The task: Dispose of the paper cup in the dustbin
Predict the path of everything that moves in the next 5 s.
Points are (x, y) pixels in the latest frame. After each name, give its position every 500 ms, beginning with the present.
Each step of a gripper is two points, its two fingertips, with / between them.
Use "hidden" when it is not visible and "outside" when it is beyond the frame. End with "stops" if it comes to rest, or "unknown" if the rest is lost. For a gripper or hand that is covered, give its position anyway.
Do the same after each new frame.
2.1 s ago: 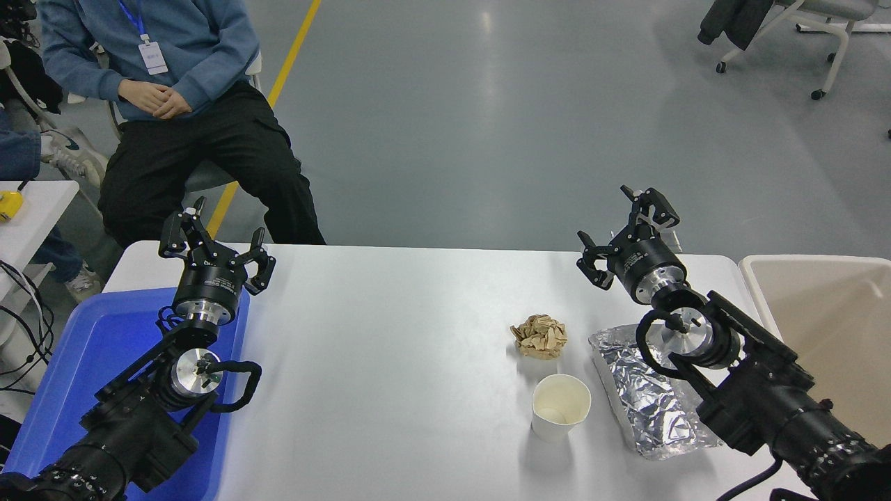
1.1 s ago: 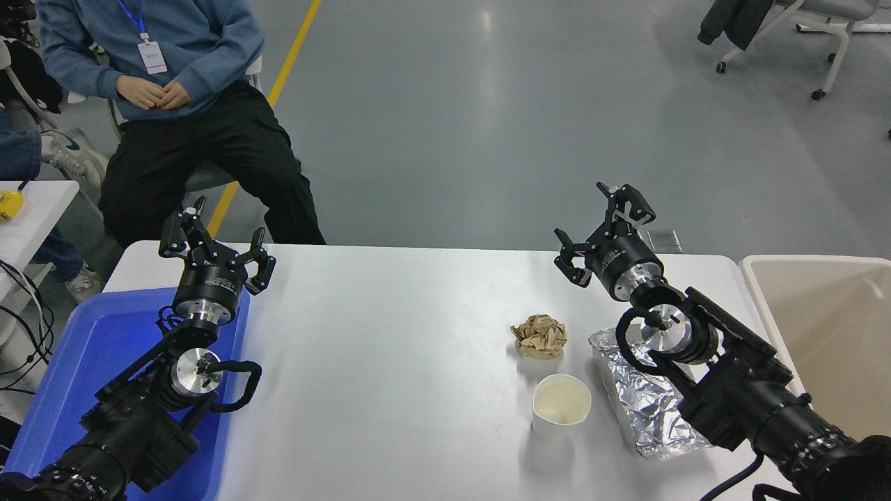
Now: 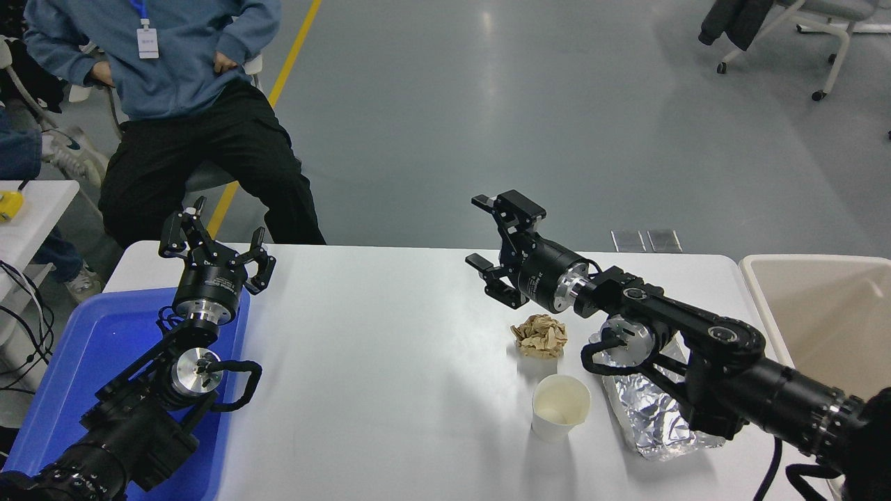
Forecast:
robot's right gripper: (469, 200)/(466, 253) (491, 243)/(516, 275) (542, 271)/(579, 280) (578, 279)/(616, 284) (565, 328)/(601, 330) (560, 360)/(596, 359) (545, 366)/(581, 364) (539, 369)/(576, 367) (545, 384)/(581, 379) (558, 401)/(585, 392) (570, 403)/(570, 403)

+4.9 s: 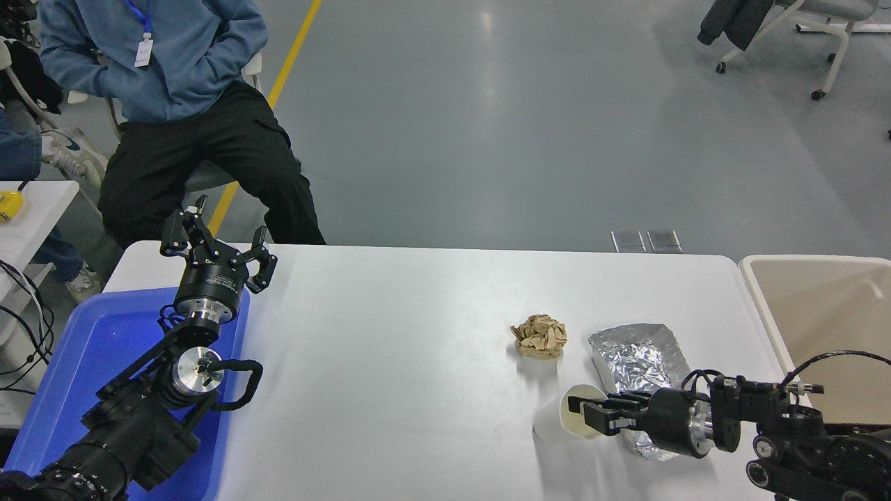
white paper cup: (572, 413) (571, 404) (591, 344) (678, 172) (820, 125) hidden (885, 296) (877, 329) (851, 366) hidden hidden
robot's right gripper: (570, 402)/(570, 402) (577, 398)/(577, 398) (604, 330)/(604, 330) (685, 181)/(685, 181) (842, 143)/(842, 143) outside outside outside outside/(873, 390) outside/(865, 386) (839, 231)/(804, 282)

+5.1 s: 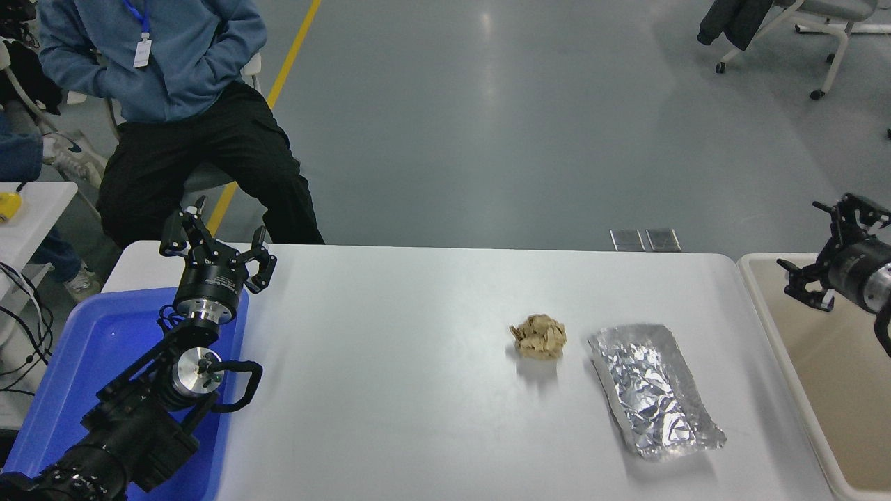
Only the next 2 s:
robot's right gripper: (816, 198)/(781, 252) (678, 157)/(661, 216) (593, 174)/(588, 224) (583, 171)/(563, 223) (569, 165)/(536, 214)

